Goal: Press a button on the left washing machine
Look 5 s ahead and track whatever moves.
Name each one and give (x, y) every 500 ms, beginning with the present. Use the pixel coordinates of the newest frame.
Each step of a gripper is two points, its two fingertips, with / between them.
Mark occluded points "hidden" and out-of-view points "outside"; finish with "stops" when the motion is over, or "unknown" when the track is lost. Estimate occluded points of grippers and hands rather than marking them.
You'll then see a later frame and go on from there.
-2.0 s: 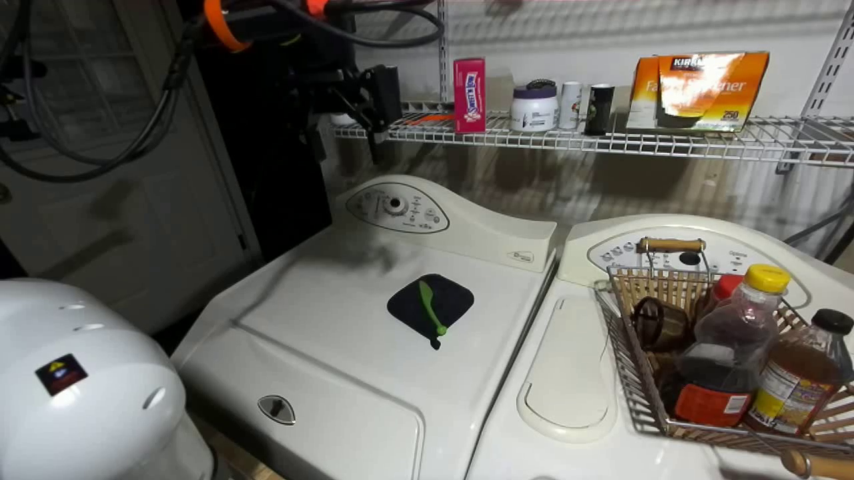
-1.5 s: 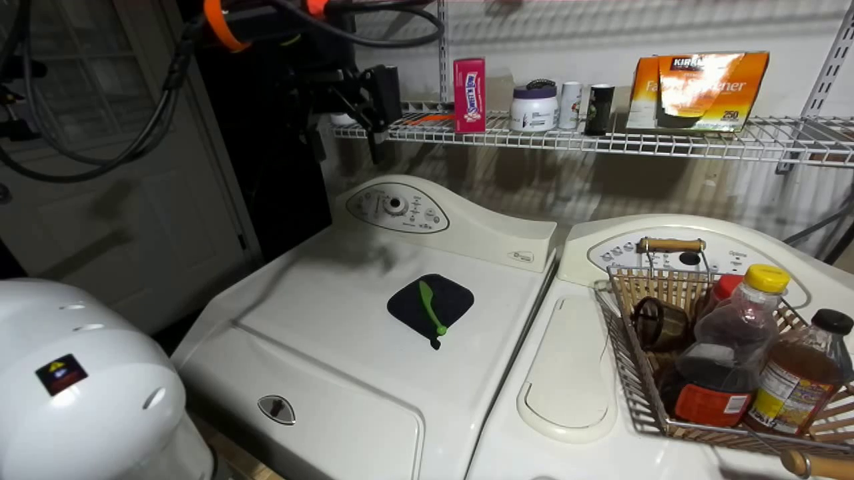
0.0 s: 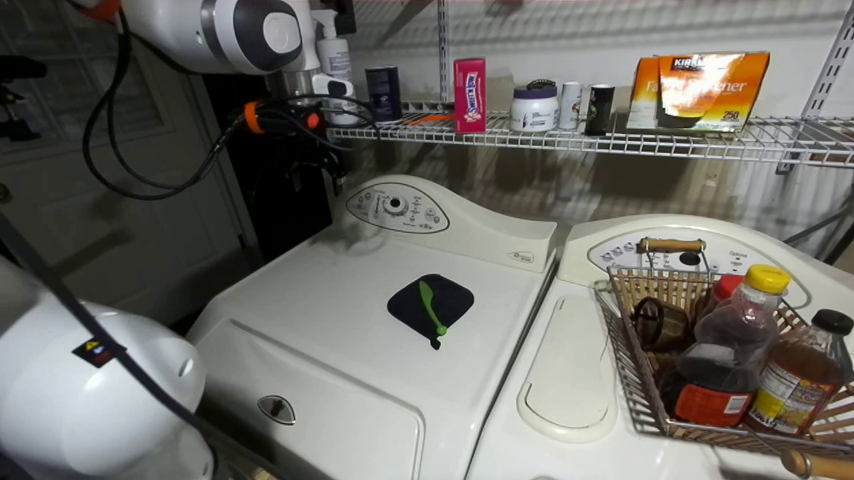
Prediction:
gripper: (341, 193)/(302, 189) (359, 193)/(327, 184) (363, 193)/(331, 183) (346, 185)/(313, 174) (321, 189)/(296, 181) (334, 197)/(328, 194) (345, 200)/(345, 200) (353, 201)/(353, 201) stops

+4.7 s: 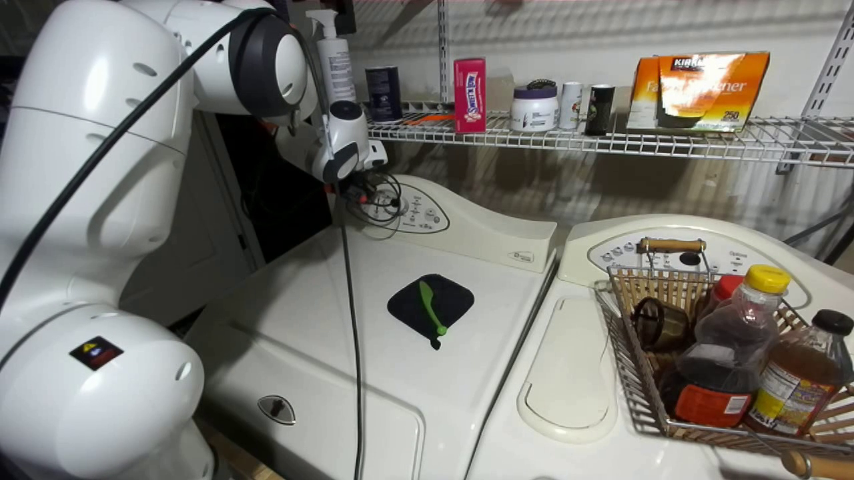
gripper: (358, 199)/(358, 199) (359, 201)/(358, 200) (359, 201)/(359, 201) (349, 203)/(349, 202) (320, 202)/(312, 199) (326, 193)/(305, 185) (329, 158)/(306, 156) stops

